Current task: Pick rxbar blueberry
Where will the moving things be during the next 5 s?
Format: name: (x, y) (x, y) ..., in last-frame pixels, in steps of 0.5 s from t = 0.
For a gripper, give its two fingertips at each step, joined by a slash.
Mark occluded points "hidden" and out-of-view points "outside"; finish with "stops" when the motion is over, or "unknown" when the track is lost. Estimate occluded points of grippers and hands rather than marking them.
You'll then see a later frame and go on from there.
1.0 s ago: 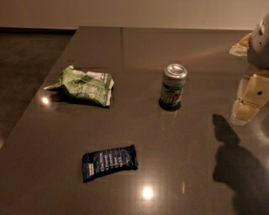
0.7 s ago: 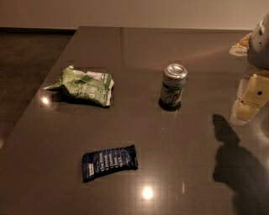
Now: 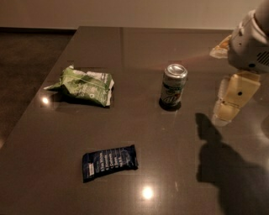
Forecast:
dark blue snack bar: (110, 163) (110, 163) (110, 163) (110, 163) (110, 163) (110, 163) (110, 163) (111, 161) (114, 155) (121, 143) (131, 123)
robot gripper: (219, 123)/(211, 54) (196, 139)/(184, 64) (172, 158)/(157, 79) (153, 174)/(135, 96) (140, 185)/(121, 110) (132, 187)/(117, 123) (125, 189)/(112, 135) (121, 175)/(113, 143) (122, 163)/(117, 138) (130, 149)/(124, 127) (140, 131)/(134, 110)

